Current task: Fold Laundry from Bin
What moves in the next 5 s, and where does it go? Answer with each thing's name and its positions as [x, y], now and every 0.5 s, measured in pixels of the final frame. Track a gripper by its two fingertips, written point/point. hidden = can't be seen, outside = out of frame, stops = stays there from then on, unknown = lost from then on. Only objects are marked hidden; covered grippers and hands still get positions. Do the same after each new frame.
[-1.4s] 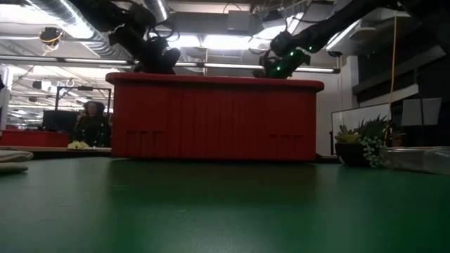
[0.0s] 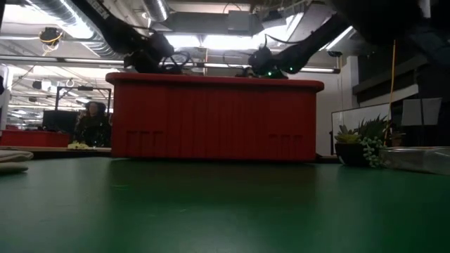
left gripper: [163, 121]/[170, 121] [170, 118]/[177, 118] [180, 107]/[186, 107] [170, 117]/[177, 117] [173, 110]/[183, 110] [165, 51]/[175, 50] outside outside [127, 8]/[124, 6] [122, 33]/[120, 31] [119, 55]/[117, 53]
right gripper: [257, 125]/[264, 125] [253, 122]/[260, 122] [242, 110]/[249, 110] [251, 119]/[258, 119] [246, 113]/[256, 113] [242, 56]/[251, 60] outside outside [344, 44]/[347, 41] [349, 54]/[351, 52] [353, 64]/[355, 62]

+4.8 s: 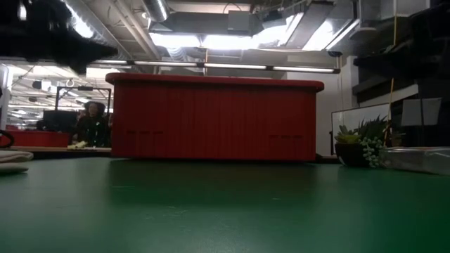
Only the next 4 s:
right gripper: [353, 63]/[355, 60] [353, 66]/[355, 64] [355, 73]/[357, 71] [349, 72]/[351, 70] [348, 77]/[350, 75] stops

